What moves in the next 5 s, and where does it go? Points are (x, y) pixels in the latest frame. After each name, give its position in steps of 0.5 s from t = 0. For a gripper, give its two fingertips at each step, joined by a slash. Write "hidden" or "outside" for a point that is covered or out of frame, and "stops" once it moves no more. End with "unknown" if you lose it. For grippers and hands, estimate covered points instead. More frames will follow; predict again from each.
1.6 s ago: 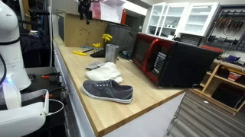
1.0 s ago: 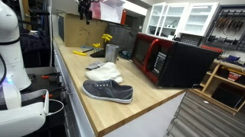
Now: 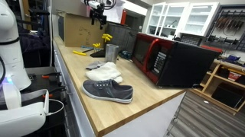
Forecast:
gripper: (101, 29)/(93, 25) (107, 28)/(99, 25) (107, 28)/(99, 24) (107, 28)/(99, 24) (109, 29)/(100, 26) (113, 31)/(103, 28) (115, 32)/(105, 29) (115, 33)/(105, 31) (117, 33)/(108, 32) (115, 33)/(106, 32) (113, 35)/(105, 35)

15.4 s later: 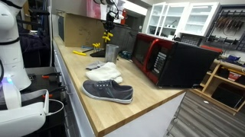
large yellow T-handle hex key: (108, 41) (110, 36) (114, 32) (118, 29) (121, 25) (109, 22) (96, 20) (86, 30) (86, 40) (93, 49) (95, 52)
gripper: (109, 34)/(107, 34) (111, 29)/(109, 29) (117, 22)/(115, 22) (124, 21)/(121, 21) (125, 18)/(123, 18) (114, 15)/(112, 14) (104, 15)/(102, 13) (96, 25)/(94, 23) (98, 34)/(95, 31) (103, 41)/(101, 39) (108, 49)/(105, 47)

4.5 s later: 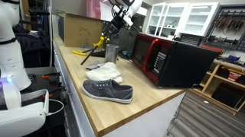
large yellow T-handle hex key: (93, 49) (95, 52) (96, 54) (96, 54) (96, 60) (95, 64) stops
gripper: (104, 42)/(101, 40) (108, 49)/(105, 47) (106, 47)/(103, 45) (105, 46)/(103, 44) (109, 42)/(102, 37) (117, 34)/(105, 29) (122, 30)/(111, 27) (124, 26)/(115, 25) (120, 26)/(112, 26) (117, 28)/(109, 28) (113, 32)/(106, 31)

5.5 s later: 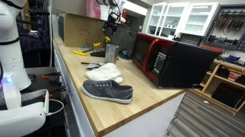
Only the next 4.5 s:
medium yellow T-handle hex key: (106, 45) (106, 45) (107, 45) (107, 45) (108, 43) (109, 39) (111, 39) (114, 40) (112, 42) (108, 43)
gripper: (111, 36)/(104, 34) (111, 39)/(104, 37) (110, 40)/(106, 39) (109, 39)/(108, 38) (109, 37)/(107, 37) (110, 33)/(109, 33) (114, 28)/(112, 28) (117, 32)/(116, 32) (113, 35)/(112, 35) (109, 37)/(107, 36)

